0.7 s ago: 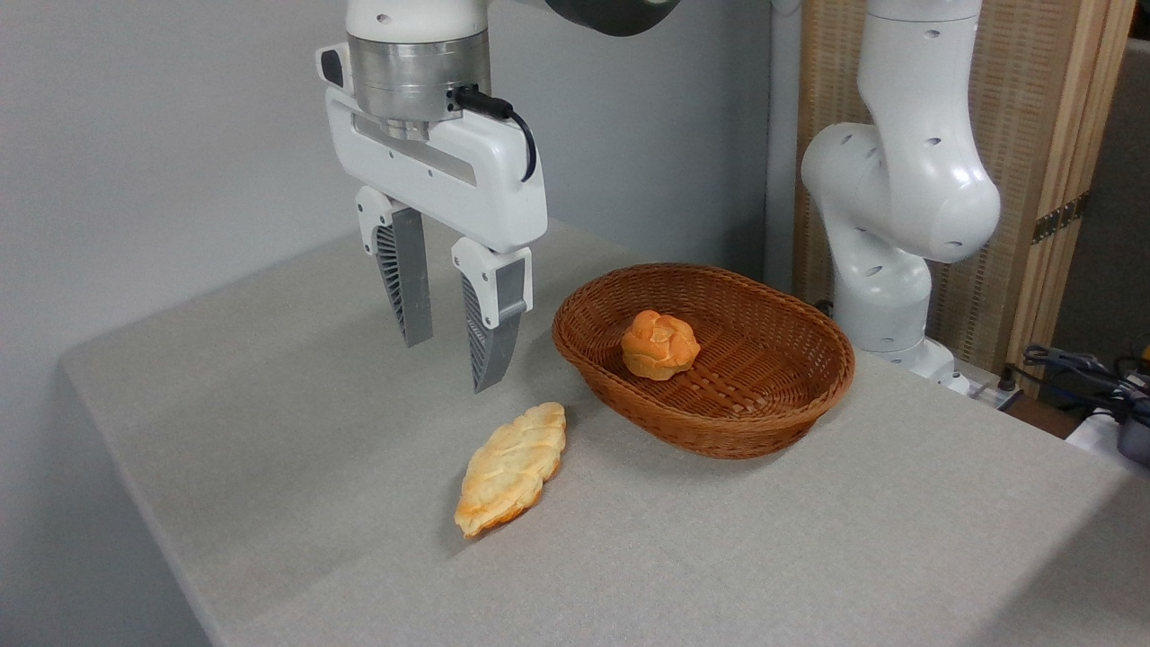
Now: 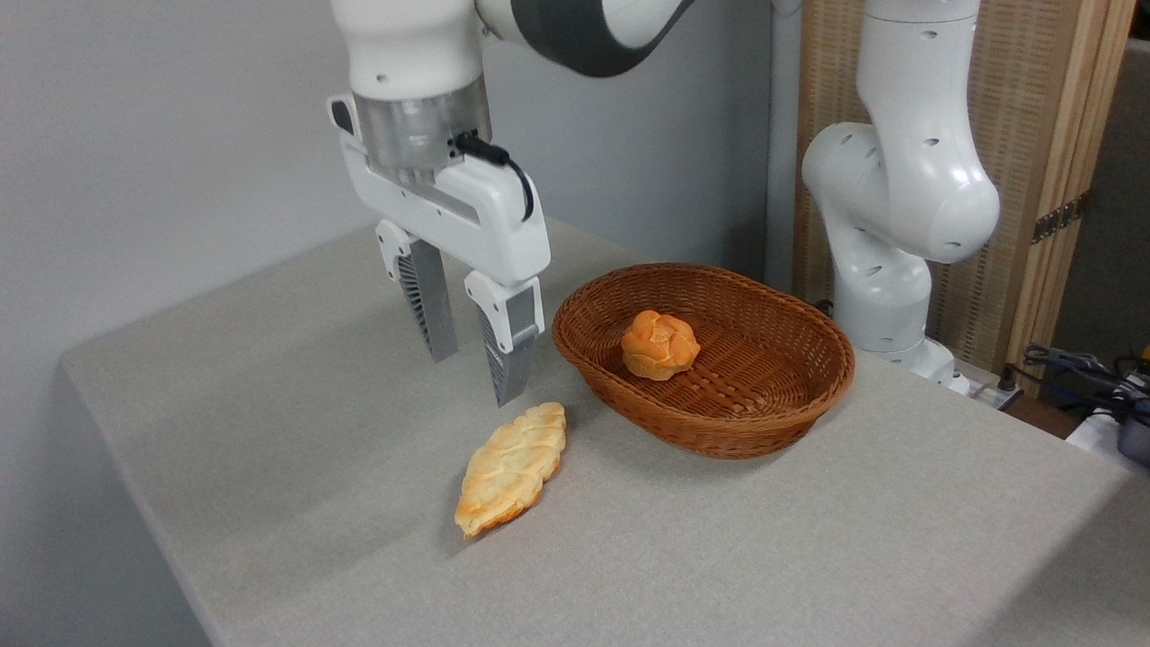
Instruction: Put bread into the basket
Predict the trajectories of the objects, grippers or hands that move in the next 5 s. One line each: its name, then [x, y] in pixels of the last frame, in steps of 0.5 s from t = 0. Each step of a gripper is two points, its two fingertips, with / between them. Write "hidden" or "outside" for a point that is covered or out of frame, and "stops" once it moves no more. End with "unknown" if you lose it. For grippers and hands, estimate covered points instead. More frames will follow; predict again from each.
pale braided bread: [512, 469] [513, 472] [515, 474] [520, 474] [530, 471] [530, 471] [515, 448] [517, 375] [608, 294] [662, 318] [704, 365]
white robot gripper with grey fingers: [444, 358]/[509, 401] [457, 391]/[520, 434] [469, 424]/[532, 468] [485, 458]/[546, 500] [497, 472]/[553, 509] [505, 478]/[543, 502] [492, 458]/[520, 474] [492, 387]/[521, 403] [588, 311]/[615, 326] [631, 303]/[655, 325] [658, 309]/[679, 341]

